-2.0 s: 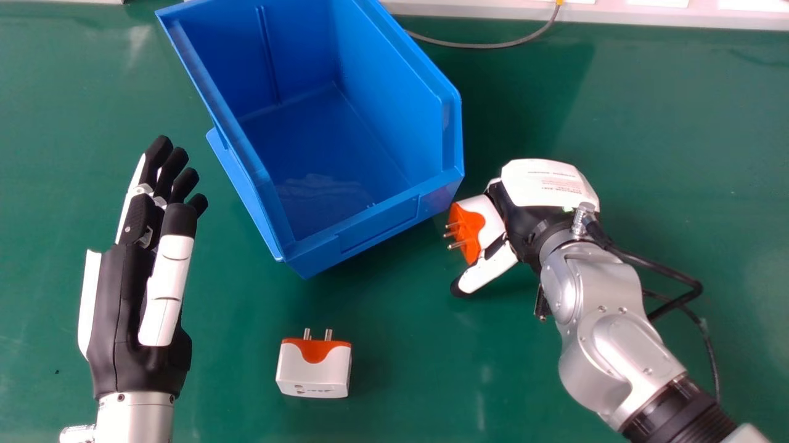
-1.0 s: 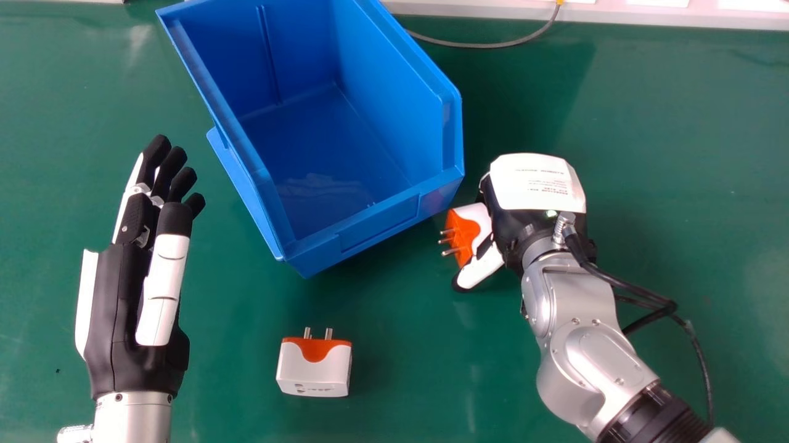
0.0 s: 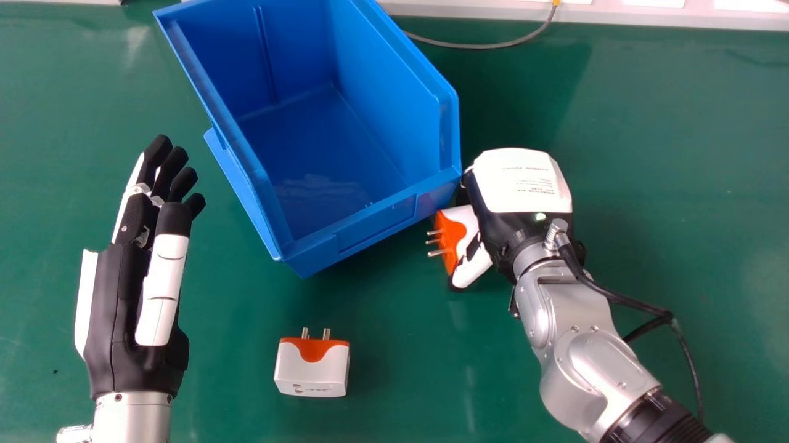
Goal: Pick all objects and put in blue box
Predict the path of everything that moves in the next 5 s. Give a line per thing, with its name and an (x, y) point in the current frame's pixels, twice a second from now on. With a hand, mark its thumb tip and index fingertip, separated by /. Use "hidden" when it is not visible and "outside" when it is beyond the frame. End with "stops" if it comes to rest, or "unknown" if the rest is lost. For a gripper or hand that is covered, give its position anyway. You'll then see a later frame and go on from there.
white and orange plug adapter: (457, 237) (455, 240) (455, 241) (459, 249) (451, 234) (440, 212) (401, 165) (356, 111) (335, 96) (330, 105) (325, 114)
left robot hand: (176, 207)/(163, 139) (178, 207)/(165, 139) (181, 206)/(166, 138) (182, 205)/(167, 137) (182, 205)/(168, 138) (182, 205)/(168, 139) (184, 205)/(168, 139) (186, 204)/(169, 139) (190, 206)/(173, 140) (195, 208)/(179, 141) (200, 210)/(185, 143)
right robot hand: (454, 284)/(467, 207) (454, 285)/(461, 204) (454, 285)/(462, 205) (461, 296)/(465, 210) (452, 288)/(453, 190) (440, 275)/(437, 162) (404, 229)/(394, 114) (361, 175)/(345, 61) (344, 156)/(322, 48) (343, 158)/(316, 62) (343, 161)/(309, 76)

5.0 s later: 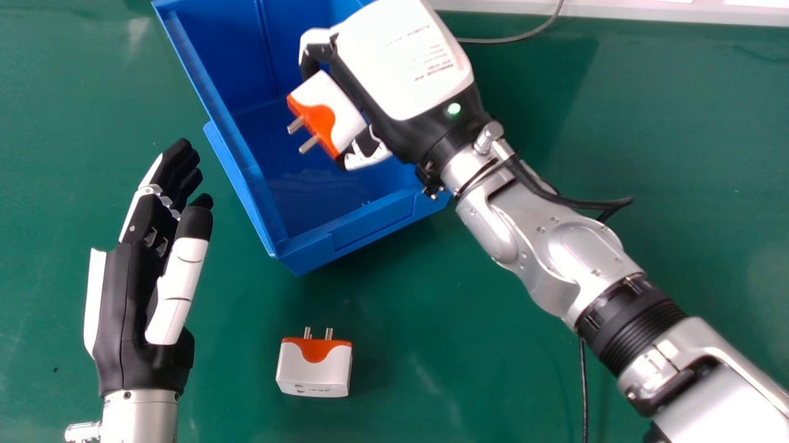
white and orange plug adapter: (325, 114) (326, 127) (325, 141) (315, 165) (273, 143) (263, 137) stops
left robot hand: (200, 210)/(185, 143) (198, 210)/(187, 143) (195, 211)/(189, 144) (193, 211)/(191, 144) stops
right robot hand: (343, 161)/(309, 76) (346, 169)/(307, 90) (352, 178)/(307, 102) (370, 190)/(315, 106) (376, 196)/(300, 77) (370, 193)/(285, 51) (368, 180)/(300, 33) (366, 164)/(323, 17) (365, 149)/(345, 0) (373, 205)/(353, 14) (381, 261)/(362, 29)

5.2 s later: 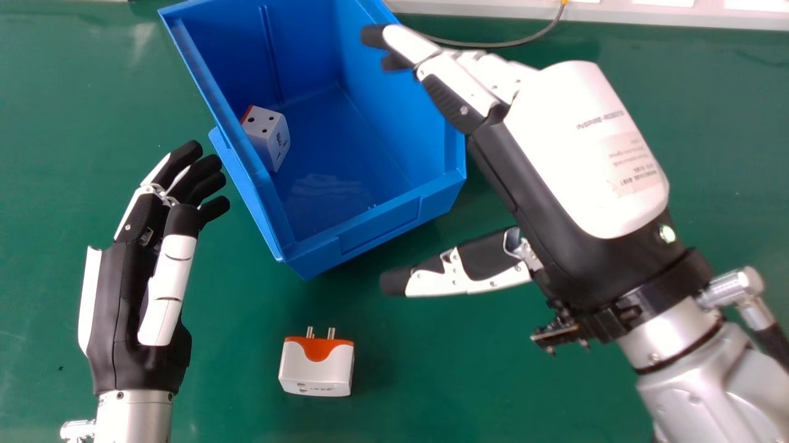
left robot hand: (185, 208)/(196, 144) (186, 201)/(196, 138) (187, 194)/(197, 132) (187, 187)/(197, 127) (188, 187)/(199, 127) (186, 190)/(200, 132) (184, 193)/(199, 134) (181, 194)/(197, 134) (179, 190)/(197, 129) stops
right robot hand: (385, 283)/(365, 34) (411, 314)/(366, 85) (436, 345)/(367, 135) (462, 377)/(369, 186) (433, 427)/(336, 253) (401, 437)/(315, 273) (380, 438)/(301, 280) (365, 442)/(290, 292) (369, 442)/(296, 303) (368, 442)/(298, 300) (368, 442)/(300, 297)

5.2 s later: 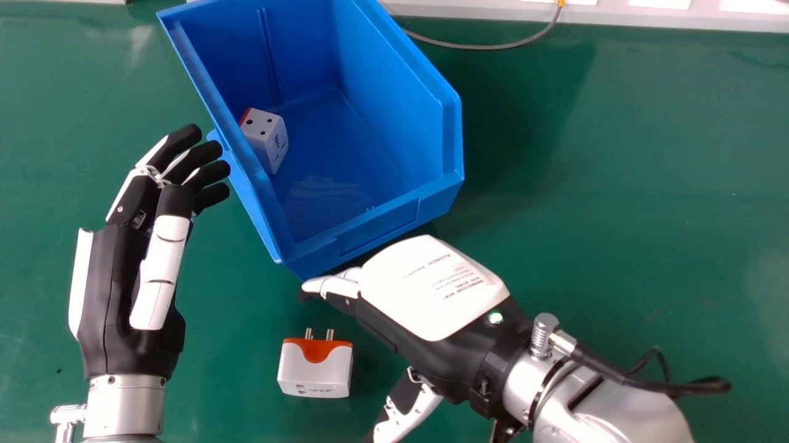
white and orange plug adapter: (314, 367) (314, 367) (314, 367) (314, 367) (314, 367) (314, 367) (314, 368) (313, 372) (312, 374) (319, 369) (346, 340)
right robot hand: (367, 442)/(301, 295) (362, 442)/(298, 300) (354, 442)/(303, 289) (353, 434)/(312, 291) (342, 434)/(303, 298) (329, 437)/(290, 306) (318, 438)/(279, 315) (315, 432)/(279, 326) (313, 428)/(279, 334) (319, 421)/(286, 332) (345, 380)/(316, 302)

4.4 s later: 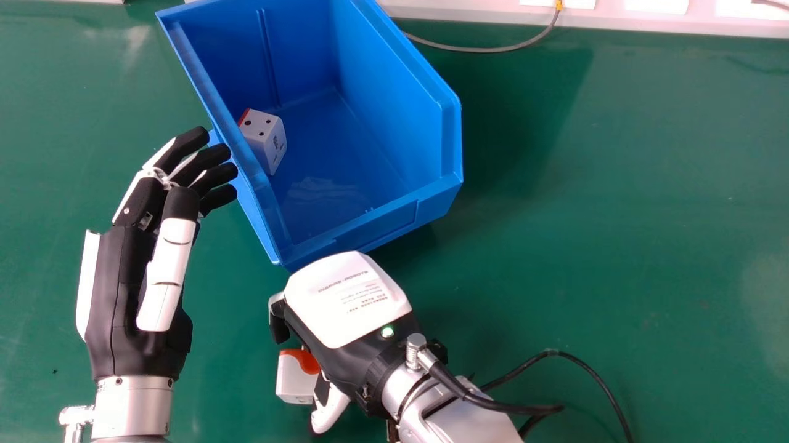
white and orange plug adapter: (313, 375) (341, 346) (372, 356) (385, 364) stops
right robot hand: (314, 429)/(280, 338) (340, 388)/(310, 308) (352, 370)/(325, 289) (399, 389)/(362, 312) (434, 414)/(388, 332) (436, 422)/(383, 309) (422, 431)/(354, 278) (411, 438)/(343, 286) (403, 442)/(333, 292) (402, 442)/(327, 290) (400, 442)/(325, 288)

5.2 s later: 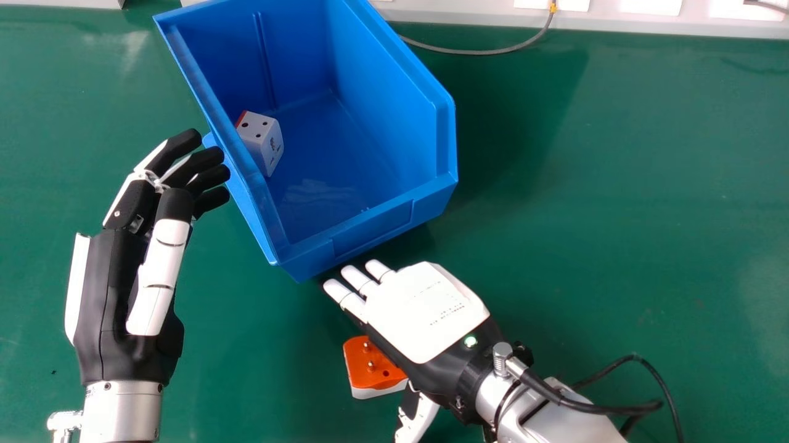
white and orange plug adapter: (381, 364) (381, 364) (381, 364) (381, 364) (381, 364) (379, 363) (378, 370) (381, 379) (388, 388) (392, 394) (392, 394)
right robot hand: (399, 442)/(325, 288) (399, 442)/(325, 288) (399, 442)/(325, 288) (399, 442)/(325, 289) (399, 442)/(323, 294) (397, 442)/(325, 315) (394, 442)/(332, 348) (391, 442)/(339, 366) (390, 442)/(345, 371) stops

